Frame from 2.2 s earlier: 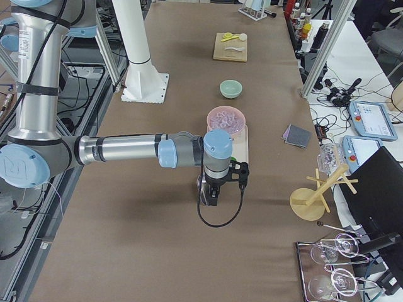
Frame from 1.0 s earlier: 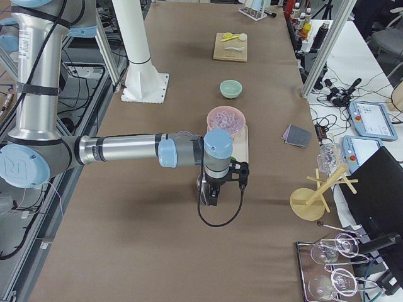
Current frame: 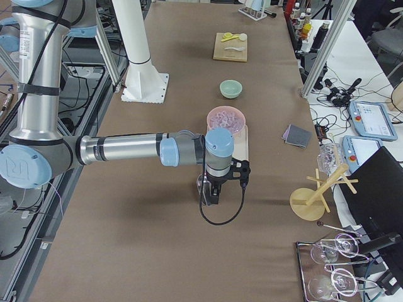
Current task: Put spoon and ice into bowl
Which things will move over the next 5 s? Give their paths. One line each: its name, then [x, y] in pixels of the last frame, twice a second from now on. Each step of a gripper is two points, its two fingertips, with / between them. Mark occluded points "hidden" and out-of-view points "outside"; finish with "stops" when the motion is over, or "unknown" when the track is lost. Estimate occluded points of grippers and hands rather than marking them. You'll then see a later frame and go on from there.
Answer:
robot's left gripper: outside outside outside outside outside outside [239, 4]/[237, 9] [239, 19]/[238, 24] [235, 33]/[234, 39] [232, 43]/[231, 48] [231, 46]/[230, 51]
robot's right gripper: [218, 179]/[215, 200] [217, 178]/[215, 199] [217, 178]/[215, 199] [217, 178]/[215, 199] [217, 178]/[215, 199] [220, 174]/[219, 194] [232, 161]/[233, 182] [236, 156]/[238, 175] [235, 152]/[236, 172] [235, 148]/[235, 168] [235, 147]/[235, 167]

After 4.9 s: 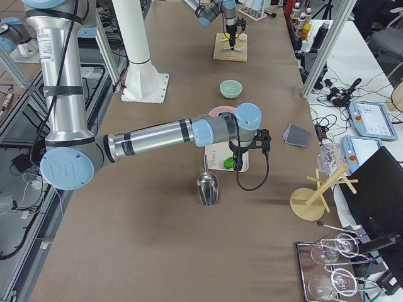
white spoon: [234, 49] [234, 49] [234, 49] [235, 49] [236, 49] [237, 48] hidden hidden [227, 66] stops
robot's left gripper: [231, 46]/[230, 51] [231, 48]/[230, 51] [230, 49]/[230, 50] [232, 45]/[231, 46] [234, 45]/[234, 46] [233, 53]/[233, 54] [226, 65]/[226, 66] stops
robot's right gripper: [235, 147]/[235, 167] [235, 148]/[235, 167] [235, 147]/[236, 167] [238, 138]/[239, 158] [234, 114]/[234, 132] [231, 99]/[231, 113] [229, 101]/[229, 114] [228, 108]/[229, 119] [229, 111]/[230, 122] [227, 115]/[228, 125] [226, 117]/[226, 125]

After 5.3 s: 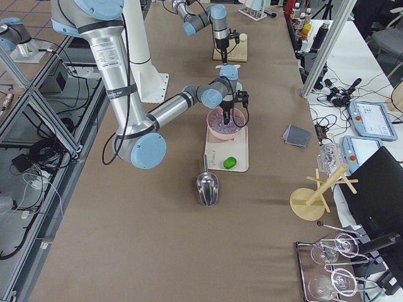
clear ice cube: [223, 123] [223, 123] [223, 123] [223, 123] [223, 123] [223, 123] [223, 122] [224, 120] [225, 115] [226, 112] [227, 107]
robot's left gripper: [224, 67]/[224, 68] [224, 67]/[224, 68] [224, 67]/[224, 68] [224, 67]/[224, 68] [224, 67]/[224, 68] [224, 67]/[224, 68] [224, 67]/[224, 68] [224, 67]/[224, 68] [220, 71]/[220, 72] [218, 79]/[218, 80] [219, 81]/[219, 82]
robot's right gripper: [225, 117]/[225, 124] [222, 114]/[223, 121] [220, 115]/[221, 121] [222, 115]/[222, 122] [222, 117]/[222, 123] [222, 118]/[222, 124] [221, 119]/[222, 123] [223, 117]/[223, 120] [225, 112]/[225, 115] [226, 109]/[226, 112] [227, 105]/[227, 108]

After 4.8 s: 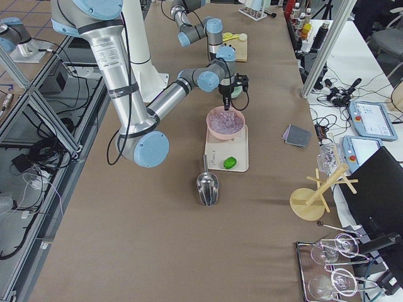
clear ice cube: [227, 110] [228, 104] [229, 97] [230, 91] [231, 86] hidden hidden hidden [232, 91] stops
robot's left gripper: [218, 81]/[218, 82] [221, 79]/[221, 82] [230, 66]/[230, 72] [235, 44]/[234, 50] [238, 38]/[236, 44] [239, 35]/[238, 41] [243, 21]/[244, 27] [240, 4]/[240, 10] outside/[229, 3] outside/[224, 4] outside/[223, 5]
robot's right gripper: [226, 107]/[227, 110] [227, 102]/[227, 105] [229, 94]/[229, 97] [234, 86]/[234, 88] [232, 82]/[232, 85] [232, 75]/[231, 86] [231, 95]/[233, 106] [227, 129]/[230, 144] [206, 168]/[209, 188] [196, 184]/[197, 206] [197, 184]/[197, 207]

